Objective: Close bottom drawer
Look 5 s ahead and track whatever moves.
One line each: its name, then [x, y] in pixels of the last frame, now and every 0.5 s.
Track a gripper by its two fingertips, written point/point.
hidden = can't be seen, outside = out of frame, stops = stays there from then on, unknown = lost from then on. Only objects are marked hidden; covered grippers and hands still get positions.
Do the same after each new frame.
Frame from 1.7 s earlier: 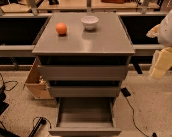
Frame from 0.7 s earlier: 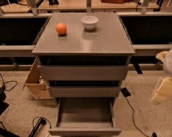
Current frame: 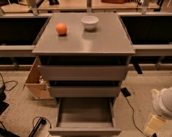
grey bottom drawer: [85, 116] [85, 116] [85, 116] [85, 116] [85, 116] [85, 116] [85, 116] [85, 116] [85, 116] [85, 115] [85, 112]
robot gripper with yellow fingers: [152, 91]/[147, 133] [151, 98]/[144, 136] [144, 105]/[138, 136] [136, 113]/[130, 136] [130, 120]/[125, 135] [126, 127]/[123, 134] [122, 133]/[122, 135] [117, 135]/[117, 136] [113, 136]/[112, 136] [109, 136]/[109, 136] [107, 133]/[107, 134]

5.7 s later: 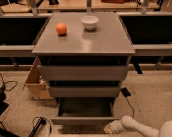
grey bottom drawer: [85, 108] [85, 105] [85, 104] [85, 103] [85, 100] [85, 98] [85, 98] [85, 98] [85, 97] stops
robot gripper with yellow fingers: [104, 129]/[104, 131] [103, 123]/[103, 125] [100, 121]/[100, 123] [96, 120]/[97, 122] [95, 117]/[95, 119] [94, 115]/[95, 116] [94, 114]/[95, 116] [95, 114]/[95, 117] [96, 111]/[95, 120] [97, 108]/[95, 122] [97, 108]/[94, 122]

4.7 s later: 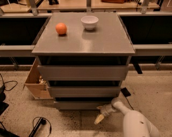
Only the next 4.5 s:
robot gripper with yellow fingers: [97, 108]/[95, 123] [96, 109]/[94, 120] [93, 109]/[93, 114] [92, 109]/[92, 110] [92, 108]/[92, 110] [92, 108]/[92, 109] [91, 108]/[92, 110] [97, 111]/[98, 112] [103, 115]/[104, 116] [111, 118]/[111, 119]

